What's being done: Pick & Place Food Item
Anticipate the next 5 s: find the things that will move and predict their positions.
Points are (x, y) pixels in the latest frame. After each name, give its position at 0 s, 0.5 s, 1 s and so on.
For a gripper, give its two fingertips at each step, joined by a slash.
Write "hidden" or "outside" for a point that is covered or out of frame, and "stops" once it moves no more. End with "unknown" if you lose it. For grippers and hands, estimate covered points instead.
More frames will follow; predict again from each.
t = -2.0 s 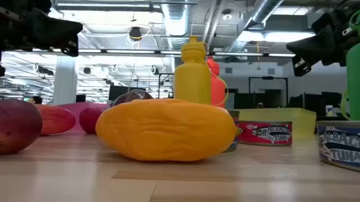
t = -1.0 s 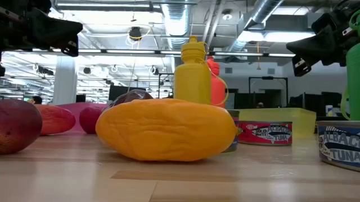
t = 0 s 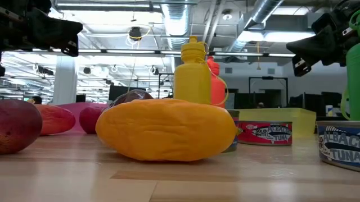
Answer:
robot's left gripper: (81, 26)/(81, 26) (81, 26)/(81, 26) (81, 26)/(81, 26) (81, 26)/(81, 26) (81, 26)/(81, 26) (81, 26)/(81, 26) (81, 26)/(81, 26) (81, 15)/(80, 15) (84, 26)/(84, 26) (86, 29)/(86, 29) (87, 24)/(87, 24)
robot's right gripper: (287, 47)/(287, 47) (287, 47)/(287, 47) (288, 38)/(288, 38) (289, 0)/(285, 7) outside/(280, 5) outside/(302, 6) outside outside outside outside outside

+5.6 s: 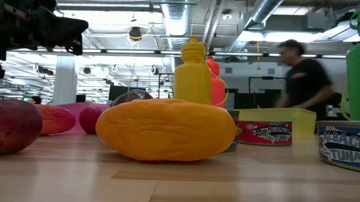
blue water bottle: hidden hidden hidden (325, 73) (282, 56) (268, 73) (271, 93) (270, 97) (270, 102) (273, 105) (270, 105)
robot's right gripper: outside outside outside (335, 25)/(336, 27) (288, 17)/(290, 18) (273, 48)/(275, 48) (271, 65)/(272, 65) (268, 72)/(270, 72) (267, 75)/(269, 75) (269, 78)/(271, 79) (269, 80)/(271, 80)

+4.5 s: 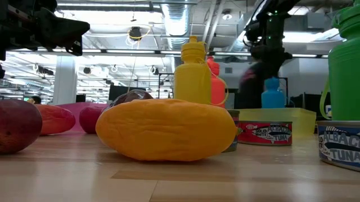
green water bottle: (353, 77) (353, 77) (353, 77) (353, 77) (353, 77) (353, 77) (353, 77) (353, 77) (353, 77) (353, 77) (352, 69)
robot's right gripper: (269, 78)/(271, 79) (269, 80)/(271, 80) (267, 79)/(271, 80) (261, 68)/(268, 69) (257, 16)/(261, 27) outside outside outside outside/(335, 9) outside/(338, 21) outside/(343, 18)

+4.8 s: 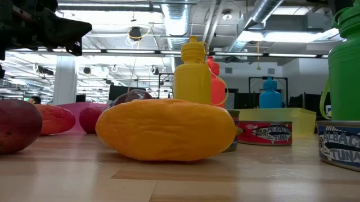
green water bottle: (353, 77) (349, 57) (346, 37) (325, 38) (293, 53) (271, 68) (264, 85) (263, 97) (262, 102) (260, 103) (258, 104)
robot's right gripper: outside/(340, 21) outside/(350, 14) outside outside (284, 16)/(285, 17) (273, 37)/(274, 37) (265, 55)/(266, 55) (263, 67)/(264, 67) (262, 71)/(263, 71) (259, 70)/(264, 71) (249, 40)/(254, 44)

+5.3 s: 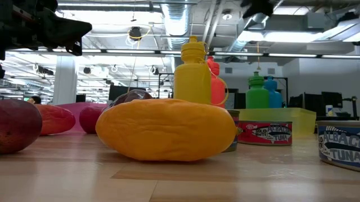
red water bottle: (211, 99) (211, 99) (211, 99) (211, 99) (199, 99) (139, 100) (103, 101) hidden hidden hidden hidden
robot's right gripper: (241, 5)/(242, 15) (211, 24)/(210, 33) (209, 51)/(209, 57) (209, 55)/(209, 60) (209, 61)/(210, 64) (214, 65)/(214, 65) (214, 63)/(214, 63) (205, 7)/(202, 13) outside/(186, 14) outside/(199, 10) outside

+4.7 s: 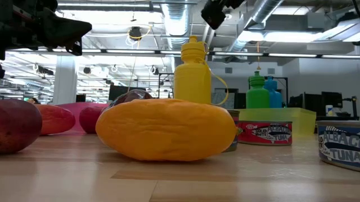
yellow water bottle: (192, 93) (192, 93) (192, 93) (192, 93) (193, 90) (198, 75) (204, 60) (223, 50) (279, 63) (298, 76) (299, 86)
robot's right gripper: outside/(207, 10) outside outside (207, 4)/(195, 21) (197, 18)/(185, 34) (191, 34)/(185, 43) (188, 36)/(187, 38) (228, 1)/(227, 4) (281, 37)/(282, 38) (290, 44)/(293, 44) (289, 55)/(292, 55)

